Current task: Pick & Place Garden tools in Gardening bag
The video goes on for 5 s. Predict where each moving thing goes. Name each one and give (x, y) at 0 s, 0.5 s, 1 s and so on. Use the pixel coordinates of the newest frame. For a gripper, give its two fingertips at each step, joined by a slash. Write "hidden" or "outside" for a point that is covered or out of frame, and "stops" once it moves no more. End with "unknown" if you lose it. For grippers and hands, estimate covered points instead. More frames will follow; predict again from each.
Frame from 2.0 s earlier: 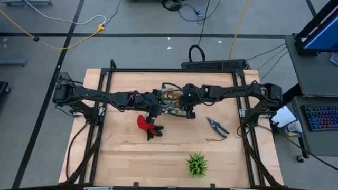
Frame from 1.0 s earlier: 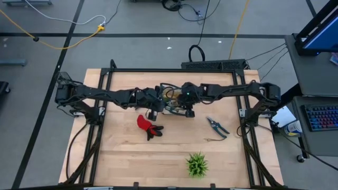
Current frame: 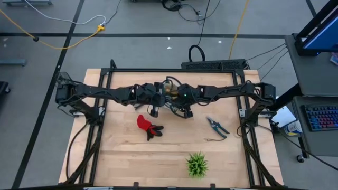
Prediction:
robot's left gripper: (169, 100)/(169, 100) (167, 100)/(167, 100) (166, 101)/(166, 102) (166, 104)/(166, 106) (168, 103)/(168, 108) (166, 103)/(166, 109) stops
robot's right gripper: (177, 109)/(175, 103) (179, 107)/(177, 101) (182, 107)/(181, 100) (187, 104)/(187, 97) (195, 110)/(194, 101) (198, 116)/(199, 108) (204, 121)/(206, 113) (211, 126)/(214, 120) (217, 134)/(221, 128) (219, 136)/(222, 130) (218, 135)/(220, 132)

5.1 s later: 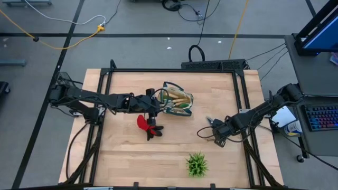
teal pruning snips with strap: (218, 128) (214, 126) (204, 125) (197, 124) (195, 126) (195, 126) (194, 127) (193, 127) (190, 127) (187, 126) (185, 125)
robot's left gripper: (164, 103)/(164, 109) (164, 103)/(164, 109) (167, 103)/(167, 108) (176, 111)/(175, 117) (185, 120)/(184, 125) (190, 121)/(187, 126) (188, 123)/(187, 124) (188, 122)/(187, 123) (185, 122)/(184, 124) (183, 123)/(182, 124) (176, 121)/(175, 123)
robot's right gripper: (219, 135)/(220, 132) (217, 133)/(218, 132) (206, 132)/(206, 131) (197, 129)/(197, 128) (198, 133)/(198, 132) (199, 135)/(199, 134) (199, 135)/(199, 134) (199, 135)/(199, 133) (199, 134)/(198, 131) (198, 130)/(199, 127) (198, 127)/(198, 124)

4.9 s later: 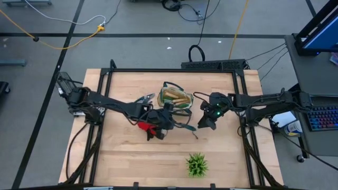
teal pruning snips with strap: (184, 126) (181, 115) (175, 101) (168, 94) (162, 93) (165, 98) (171, 98) (174, 97) (178, 95) stops
robot's left gripper: (176, 122)/(176, 124) (172, 112)/(172, 113) (167, 101)/(168, 102) (160, 93)/(160, 95) (154, 91)/(154, 93) (156, 96)/(156, 98) (164, 96)/(164, 97) (170, 95)/(170, 97) (171, 91)/(171, 92) stops
robot's right gripper: (198, 127)/(198, 124) (198, 126)/(199, 122) (196, 120)/(197, 116) (196, 120)/(197, 116) (195, 112)/(197, 108) (193, 110)/(194, 105) stops

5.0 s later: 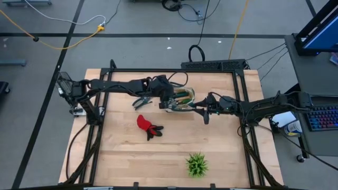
robot's left gripper: (172, 89)/(172, 95) (171, 87)/(171, 92) (158, 87)/(159, 93) (147, 92)/(148, 98) (142, 98)/(143, 103) (142, 103)/(142, 108) (140, 99)/(141, 104) (140, 97)/(142, 101) (138, 99)/(139, 103) (139, 98)/(141, 102) (138, 97)/(139, 98)

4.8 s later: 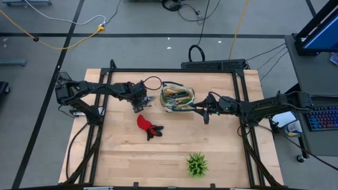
teal curved-blade pruning shears: (144, 101) (146, 99) (149, 97) (154, 94) (161, 86) (169, 81) (179, 79) (183, 81) (182, 88) (179, 95) (177, 99)
robot's left gripper: (139, 99)/(140, 100) (141, 96)/(141, 97) (146, 96)/(147, 97) (149, 91)/(150, 93) (153, 82)/(154, 83) (161, 76)/(163, 78) (173, 76)/(175, 77) (177, 77)/(178, 78) (175, 85)/(175, 86) (172, 92)/(173, 93) (170, 92)/(169, 94)

